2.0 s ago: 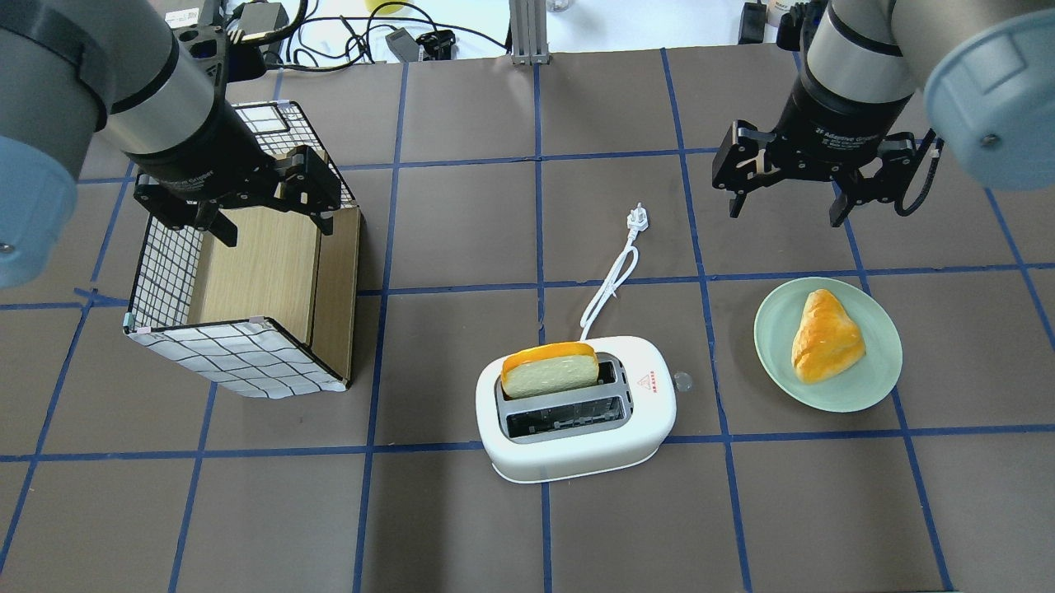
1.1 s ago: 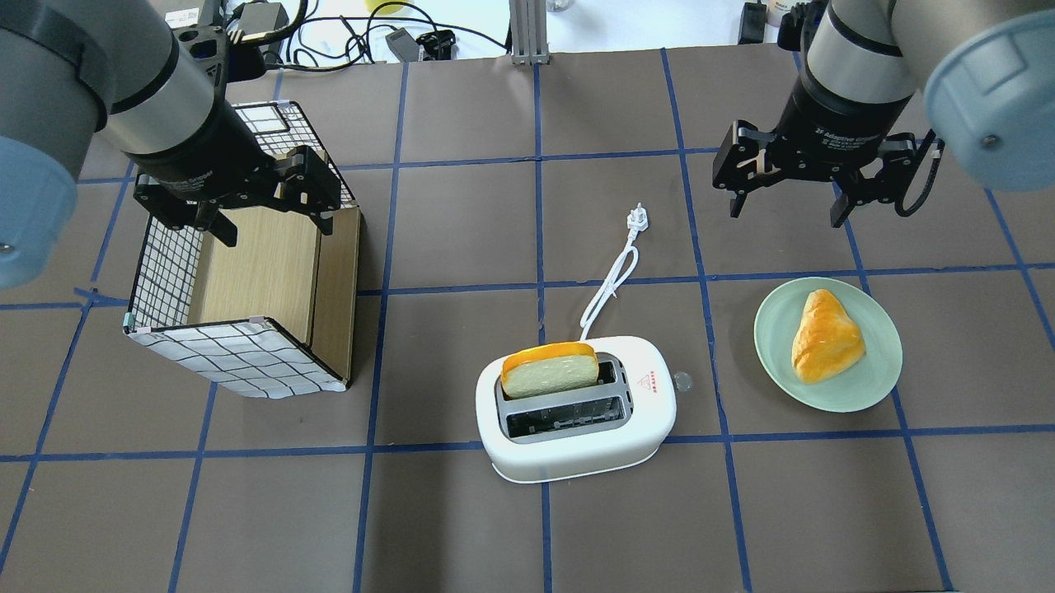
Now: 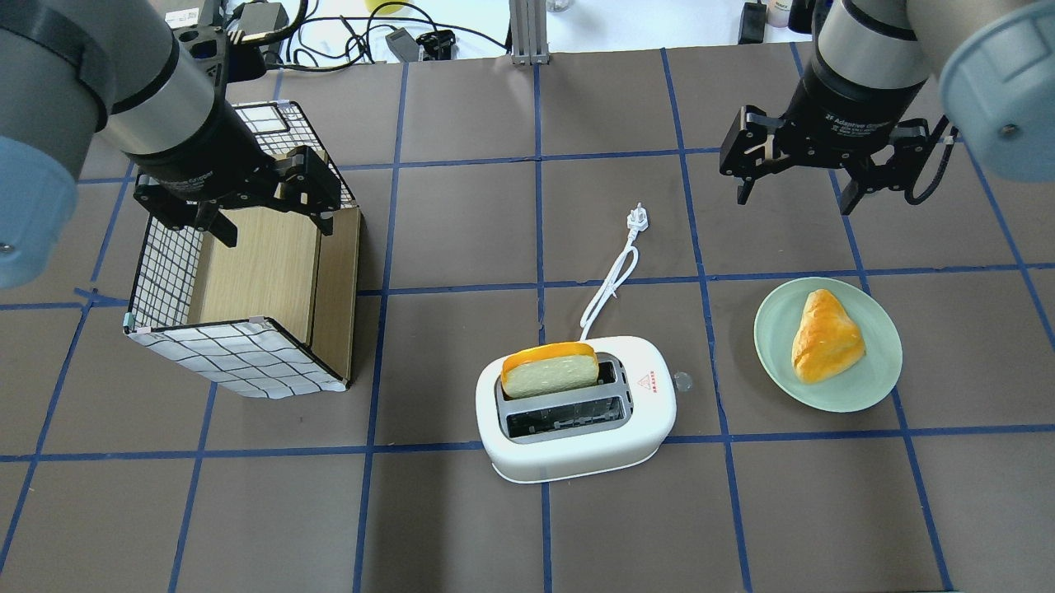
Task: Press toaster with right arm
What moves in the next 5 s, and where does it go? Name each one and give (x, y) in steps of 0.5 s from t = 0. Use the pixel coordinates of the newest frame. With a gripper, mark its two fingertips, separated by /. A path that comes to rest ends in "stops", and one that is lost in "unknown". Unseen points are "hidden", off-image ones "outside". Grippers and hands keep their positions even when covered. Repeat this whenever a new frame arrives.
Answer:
robot's right gripper: (746, 197)/(840, 207) (748, 198)/(842, 208) (750, 202)/(844, 212) (755, 205)/(845, 214) (767, 221)/(834, 231) (786, 264)/(794, 265) (756, 303)/(756, 303) (724, 336)/(724, 336) (699, 355)/(699, 355) (691, 374)/(692, 374) (685, 391)/(685, 391)

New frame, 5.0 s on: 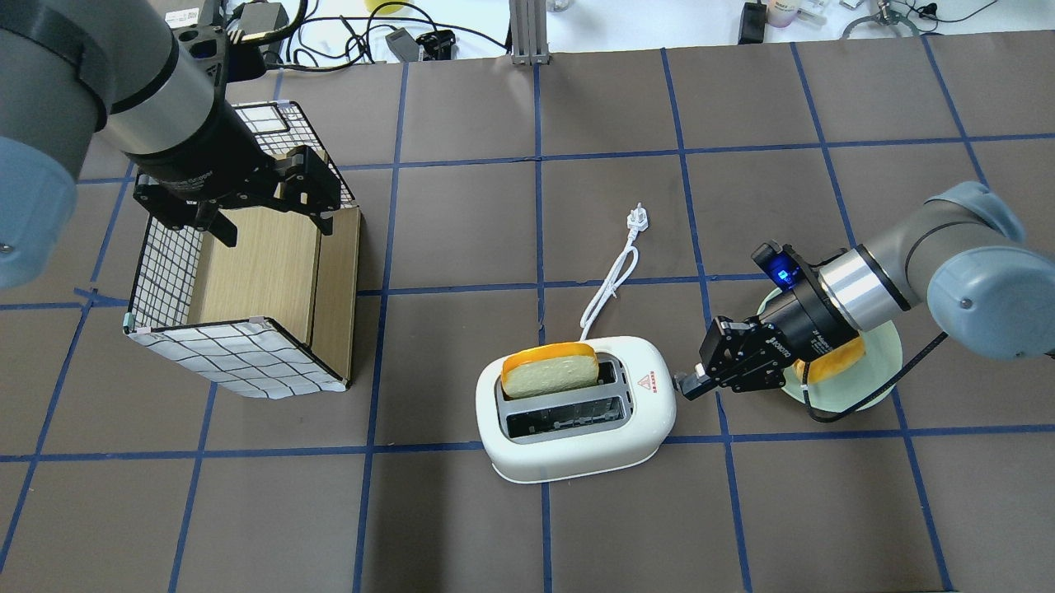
robot's right gripper: (685, 391)/(685, 391) (683, 394)/(683, 394) (682, 394)/(682, 394) (682, 393)/(682, 393) (681, 394)/(681, 394) (681, 394)/(681, 394) (683, 393)/(683, 393) (692, 374)/(702, 382) (749, 294)/(811, 324) (820, 231)/(901, 256) (787, 208)/(878, 226)

